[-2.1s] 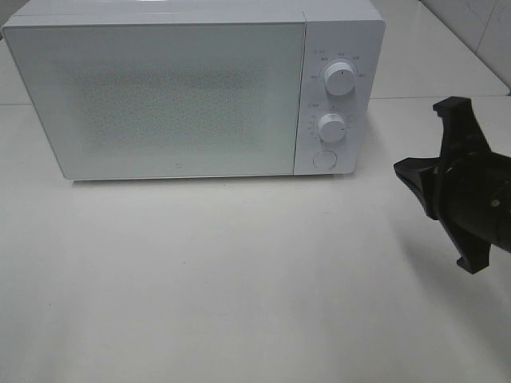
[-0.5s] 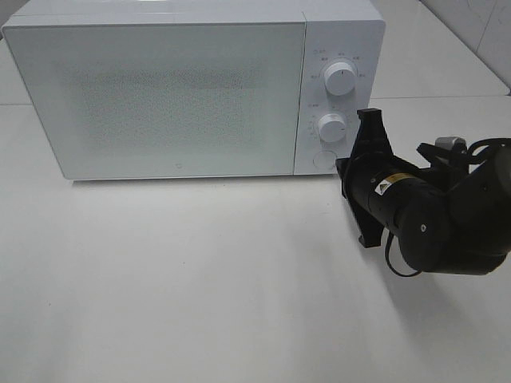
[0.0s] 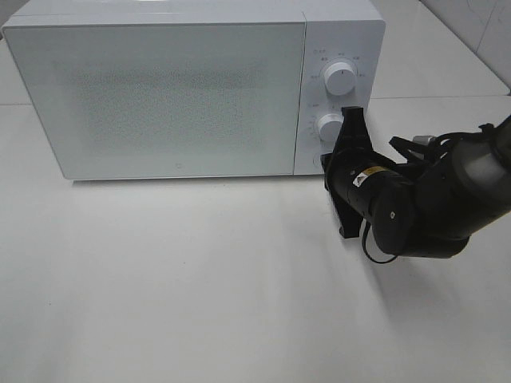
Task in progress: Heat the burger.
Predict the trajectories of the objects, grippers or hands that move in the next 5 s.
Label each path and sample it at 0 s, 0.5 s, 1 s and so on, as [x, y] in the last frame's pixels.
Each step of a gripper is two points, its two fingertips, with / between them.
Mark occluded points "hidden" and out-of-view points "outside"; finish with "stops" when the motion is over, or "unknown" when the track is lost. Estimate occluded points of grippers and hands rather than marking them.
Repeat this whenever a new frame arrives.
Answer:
white microwave door: [166, 101] [166, 101] [166, 101] [166, 101] [160, 117] [130, 152] [107, 168] [102, 170] stops
right gripper: [323, 156]/[323, 161] [323, 155]/[323, 160] [323, 155]/[323, 160] [323, 155]/[323, 160] [323, 155]/[323, 160] [323, 155]/[323, 160] [327, 150]/[328, 155] [335, 154]/[336, 159] [336, 163]/[337, 170] [312, 163]/[310, 177] [299, 171]/[303, 190]

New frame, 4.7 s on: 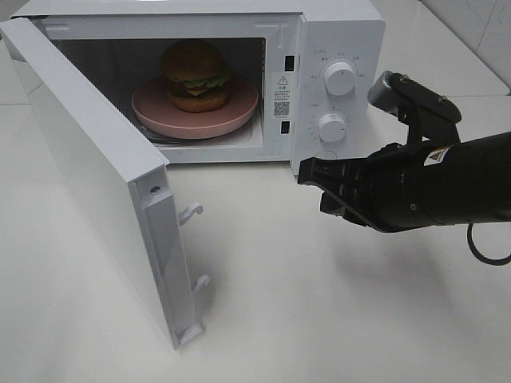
right gripper: [303, 163]/[299, 180] [296, 176]/[306, 197] [359, 153]/[369, 165] [378, 161]/[389, 171] [353, 136]/[358, 145] [320, 121]/[321, 135] [288, 120]/[286, 142] [258, 120]/[256, 148] [230, 120]/[227, 153] [218, 119]/[216, 153] [213, 118]/[211, 148]

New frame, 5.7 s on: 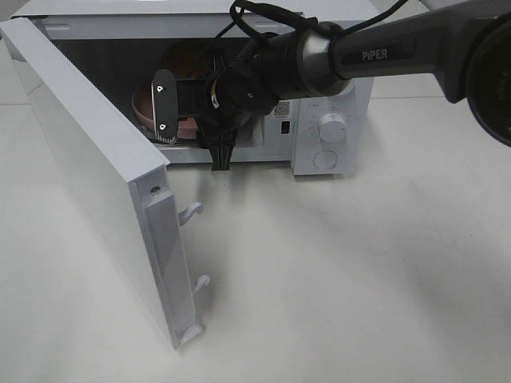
pink plate: [195, 106] [196, 105] [197, 103] [193, 111] [192, 108] [186, 107] [180, 109] [182, 115] [186, 121] [204, 128] [230, 134]
burger with lettuce and cheese: [196, 76] [202, 75] [207, 73] [199, 78] [198, 74] [194, 73] [186, 75] [185, 79] [188, 83] [205, 87] [229, 91]
right gripper: [206, 117]/[204, 141] [204, 119]/[203, 137] [203, 121]/[202, 132] [202, 131]/[202, 142] [207, 126]/[207, 137] [211, 124]/[211, 136] [214, 128]/[215, 140] [221, 133]/[222, 146] [228, 140]/[229, 152] [245, 149]/[247, 163] [270, 159]/[274, 177]

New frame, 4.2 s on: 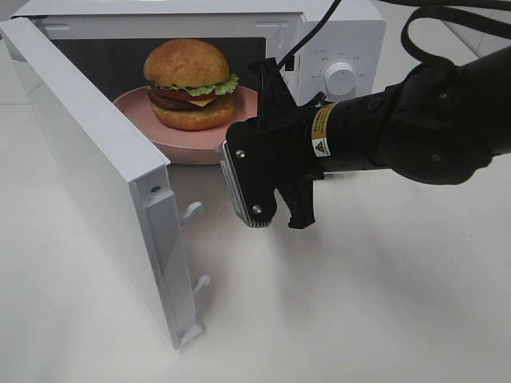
pink plate: [188, 124] [214, 130] [240, 136] [311, 148] [381, 159] [434, 166] [462, 168] [490, 170] hidden hidden hidden
burger with lettuce and cheese: [190, 85] [214, 89] [239, 93] [308, 101] [377, 109] [418, 114] hidden hidden hidden hidden hidden
right gripper: [230, 143]/[231, 156] [255, 153]/[258, 169] [279, 164]/[285, 182] [353, 176]/[359, 199] [427, 189]/[432, 216] [471, 196]/[477, 226] outside outside outside outside outside

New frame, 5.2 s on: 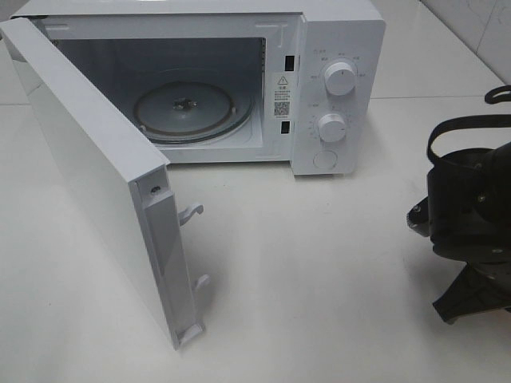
right gripper: outside outside [458, 249]/[458, 271] [427, 193]/[417, 228] [456, 211]/[466, 235] outside outside outside outside outside outside

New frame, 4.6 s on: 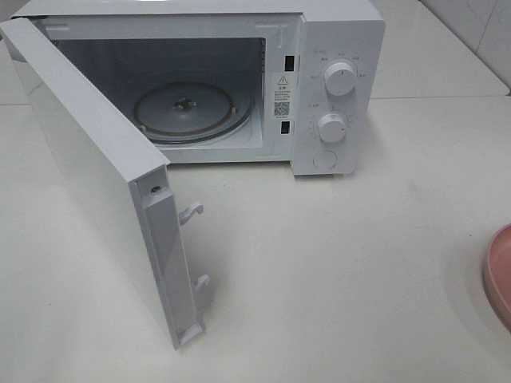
white microwave door: [102, 170] [102, 170] [102, 170] [102, 170] [102, 170] [102, 170] [102, 170] [102, 170] [107, 167] [130, 150] [153, 134]
left gripper: outside outside outside outside outside outside outside outside [9, 171]/[18, 187] [54, 158]/[66, 177] [98, 144]/[114, 167]

